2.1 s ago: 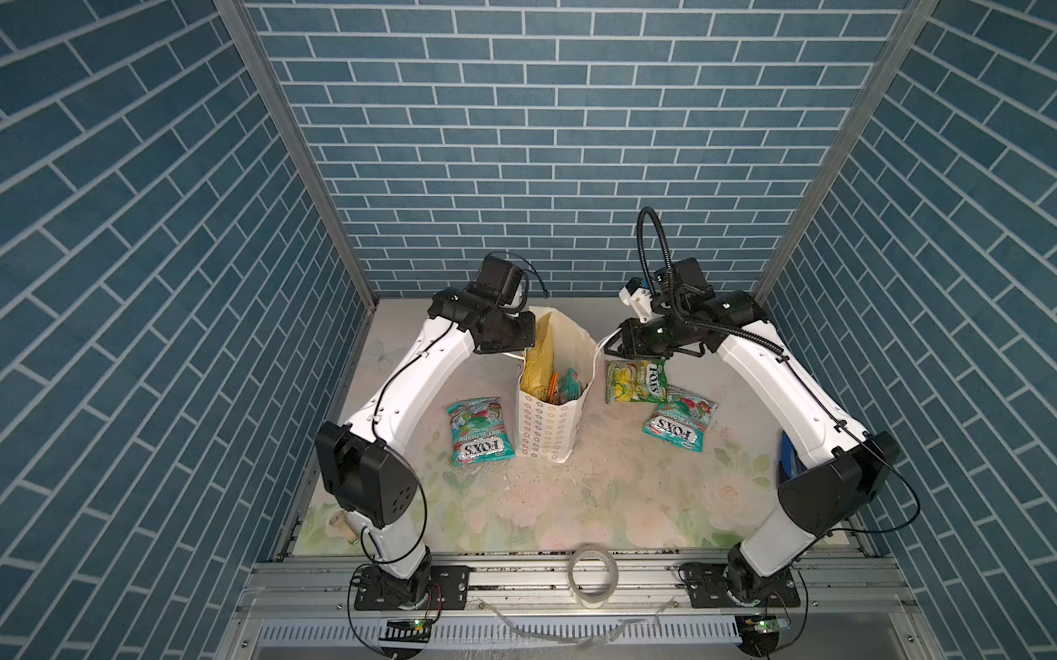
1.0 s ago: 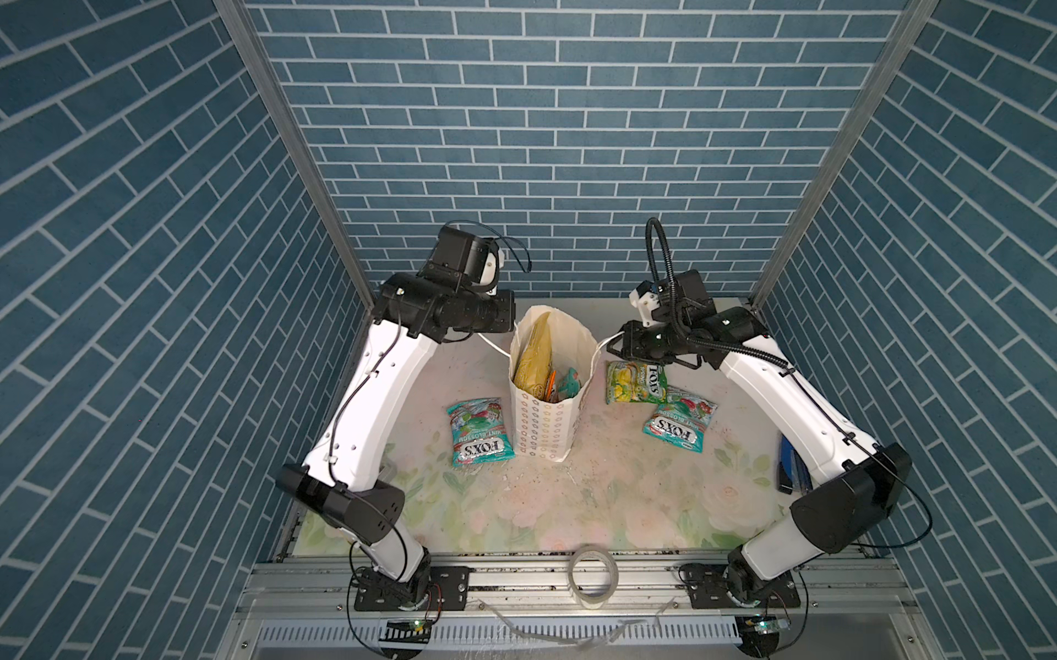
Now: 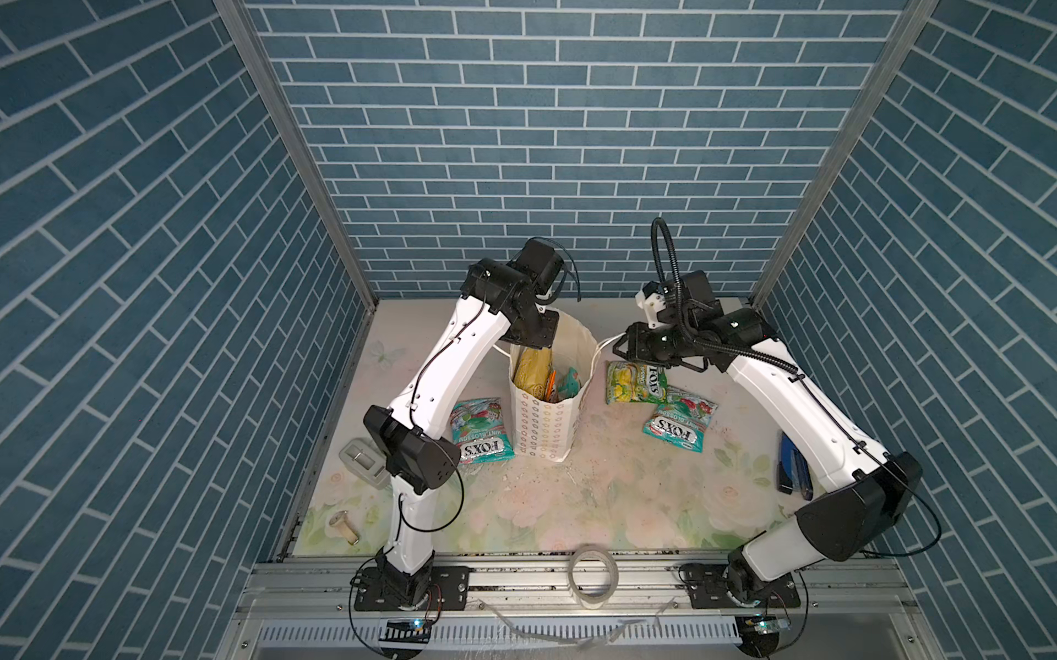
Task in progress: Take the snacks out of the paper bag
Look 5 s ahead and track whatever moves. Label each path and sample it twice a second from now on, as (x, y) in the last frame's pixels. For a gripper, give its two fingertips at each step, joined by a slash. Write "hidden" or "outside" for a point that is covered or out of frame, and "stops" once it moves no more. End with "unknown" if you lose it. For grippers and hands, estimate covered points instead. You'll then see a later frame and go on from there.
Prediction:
yellow chips bag: (533, 368) (533, 370) (532, 375) (534, 374) (537, 372) (539, 369) (541, 364) (541, 358) (541, 353) (540, 348) (542, 339)
robot's left gripper: (533, 339)/(541, 341) (536, 342)/(546, 344) (537, 348)/(537, 348) (541, 347)/(541, 347) (545, 346)/(545, 347) (547, 345)/(547, 345) (552, 338)/(552, 338) (552, 330)/(552, 330) (550, 321)/(550, 321) (548, 313)/(548, 313) (547, 293)/(547, 293)
robot's right gripper: (613, 350)/(627, 352) (614, 351)/(627, 353) (613, 351)/(627, 354) (596, 357)/(609, 361) (593, 354)/(604, 357) (595, 359)/(595, 359) (590, 359)/(590, 359) stops

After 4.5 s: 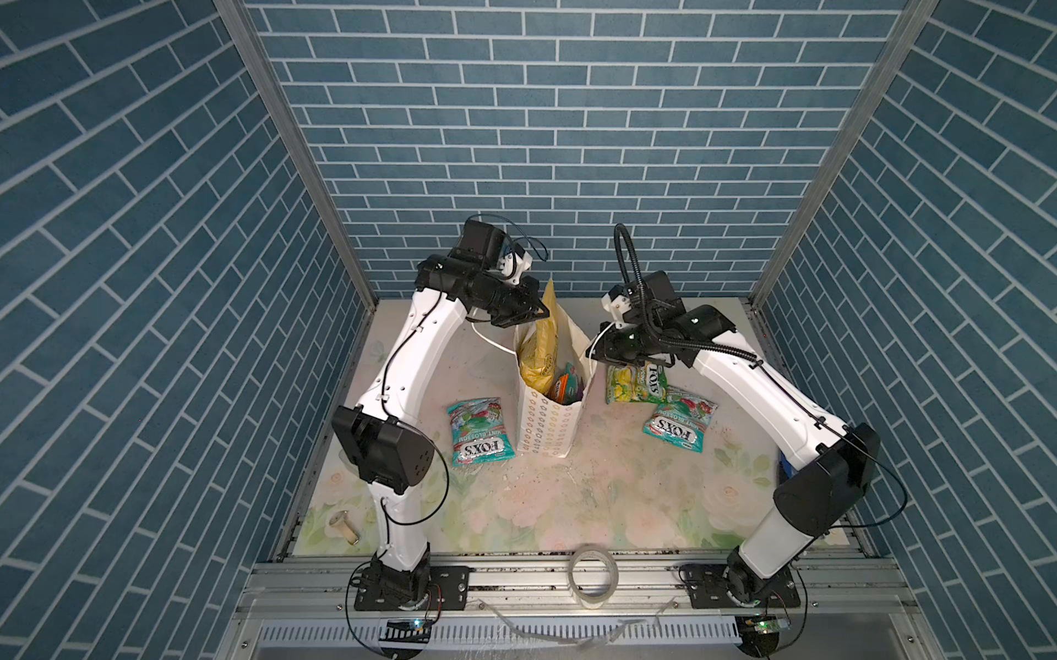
yellow chips bag: (540, 348) (542, 339) (542, 329) (536, 316) (527, 301) (509, 276) (449, 279) (429, 292) (422, 306) (432, 336) (446, 347)
robot's left gripper: (548, 313)/(548, 313) (547, 293)/(547, 293) (545, 282)/(545, 282) (533, 263)/(533, 263) (525, 247)/(525, 247) (494, 230)/(494, 230) (432, 219)/(433, 219) (403, 238)/(403, 238) (396, 252)/(396, 252) (407, 296)/(407, 296) (427, 311)/(427, 311)

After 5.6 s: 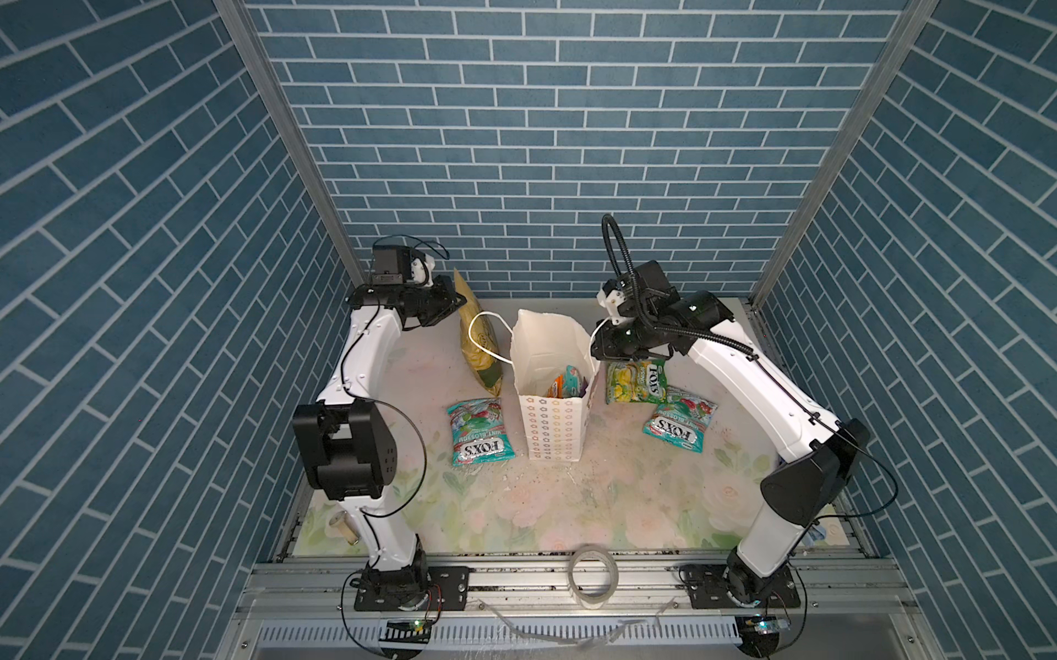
white paper bag: (553, 386) (553, 386) (553, 386) (553, 386) (558, 386) (566, 386) (577, 388) stops
yellow chips bag: (477, 340) (471, 361) (467, 370) stops
robot's left gripper: (465, 299)/(465, 299) (435, 330)/(435, 330) (419, 364)/(423, 363) (406, 355)/(417, 352) (440, 331)/(454, 330) (504, 346)/(517, 349) (524, 342)/(537, 344) (535, 343)/(548, 344) stops
robot's right gripper: (590, 352)/(590, 352) (591, 351)/(591, 351) (591, 351)/(591, 351) (591, 352)/(591, 352) (588, 348)/(596, 349) (606, 344)/(619, 344) (609, 358)/(623, 358) (619, 361)/(634, 358) (627, 363)/(643, 358) (637, 375)/(655, 369) (644, 401)/(661, 395)

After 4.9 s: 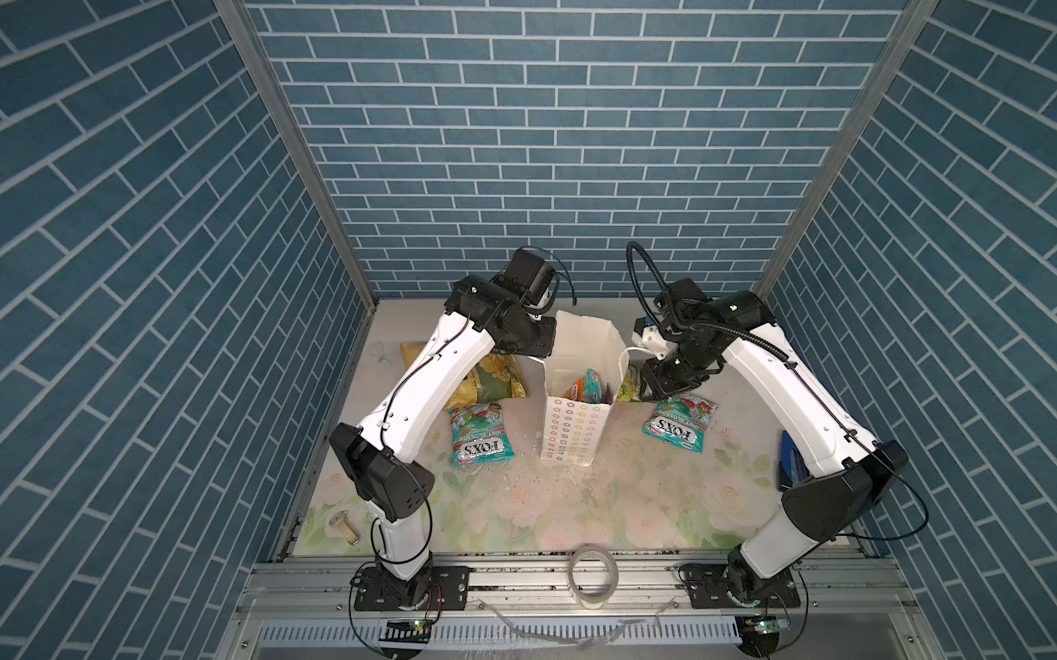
white paper bag: (581, 388) (580, 389) (578, 385) (575, 380) (573, 373) (567, 362) (569, 361) (578, 374) (599, 390) (603, 397) (609, 409)
orange snack packet: (578, 393) (578, 393) (578, 393) (575, 391) (571, 387) (566, 375) (565, 368) (570, 375) hidden hidden hidden
robot's left gripper: (533, 345)/(547, 347) (540, 350)/(549, 352) (545, 343)/(545, 343) (552, 329)/(552, 329) (564, 322)/(564, 322) (568, 312)/(568, 312) (589, 340)/(589, 340) (590, 352)/(590, 352) (616, 386)/(616, 386) (602, 391)/(602, 391) (625, 399)/(625, 399)
robot's right gripper: (643, 398)/(660, 392) (652, 397)/(670, 393) (660, 388)/(677, 388) (625, 408)/(630, 411) (599, 422)/(603, 425) (580, 409)/(584, 413) (576, 399)/(580, 404) (641, 415)/(647, 419) (673, 389)/(683, 395) (676, 407)/(688, 412) (681, 410)/(692, 415)

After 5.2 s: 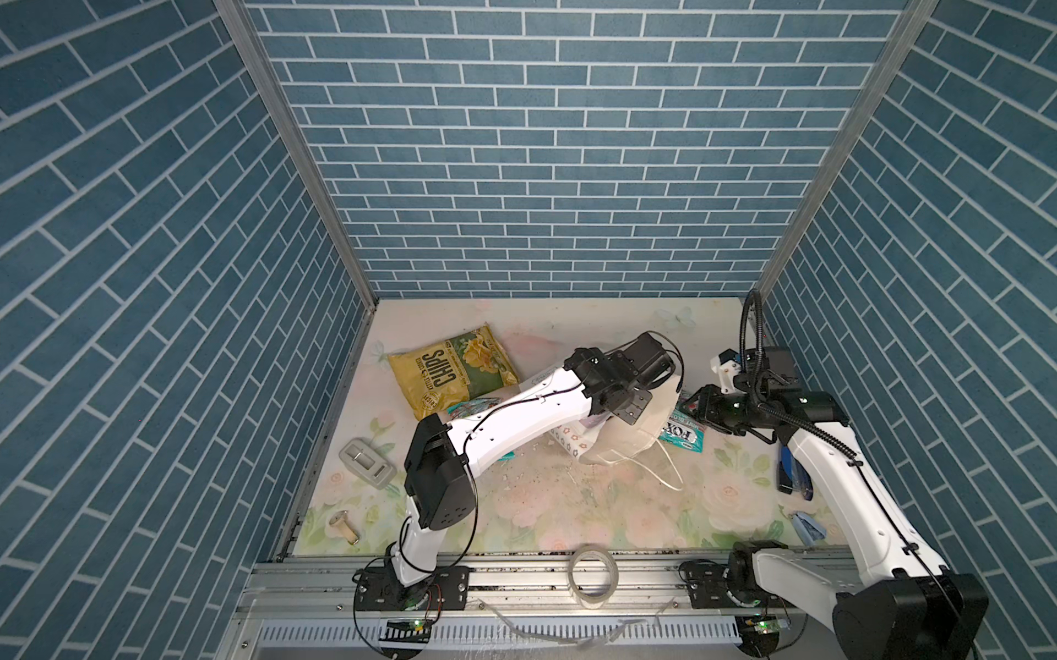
white paper bag: (611, 413) (609, 414) (608, 416) (593, 409) (585, 409) (578, 409) stops
robot's left gripper: (623, 396)/(623, 397) (621, 400)/(621, 400) (617, 396)/(617, 396) (602, 387)/(602, 387) (598, 390)/(598, 390) stops
robot's right gripper: (681, 408)/(692, 413) (674, 403)/(683, 408) (667, 412)/(667, 412) (654, 412)/(661, 416) (645, 418)/(647, 423) (586, 436)/(587, 438) (578, 428)/(579, 431) (573, 433)/(575, 438) (566, 419)/(568, 427) (565, 408)/(566, 416) (563, 409)/(566, 418)

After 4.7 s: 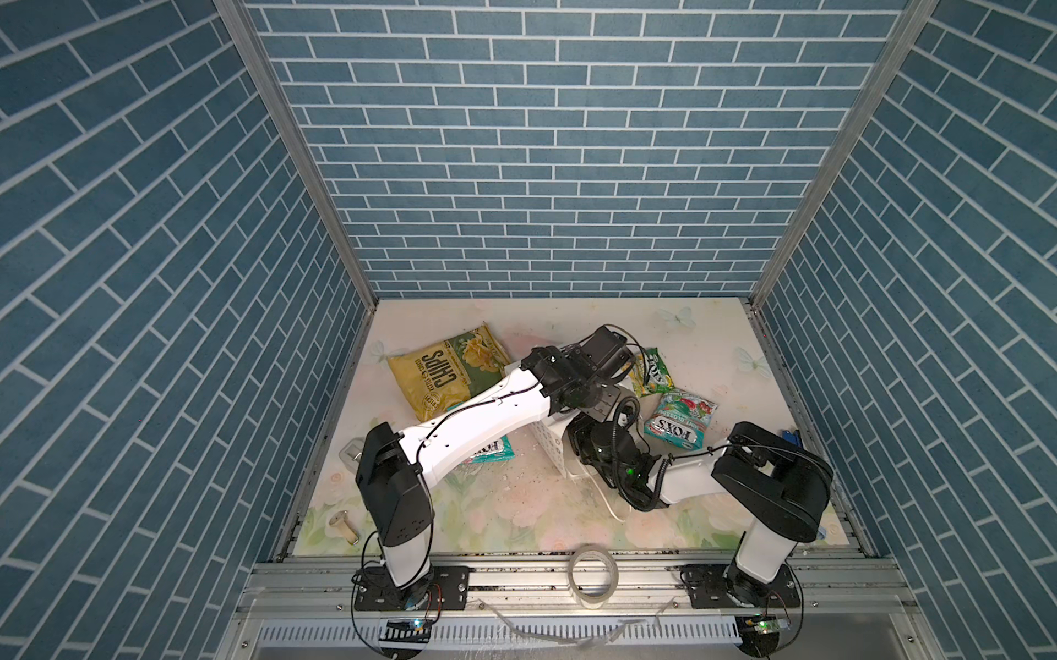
orange snack packet: hidden hidden hidden hidden (576, 414) (582, 416) (602, 425) (643, 427) (710, 460) (707, 472) (685, 477)
robot's right gripper: (565, 411)/(567, 420) (558, 405)/(561, 414) (561, 406)/(564, 416) (558, 403)/(560, 411) (561, 405)/(561, 405) (578, 408)/(578, 408) (600, 419)/(600, 419) (636, 425)/(636, 425) (719, 449)/(719, 449) (699, 484)/(699, 484) (673, 469)/(673, 469)

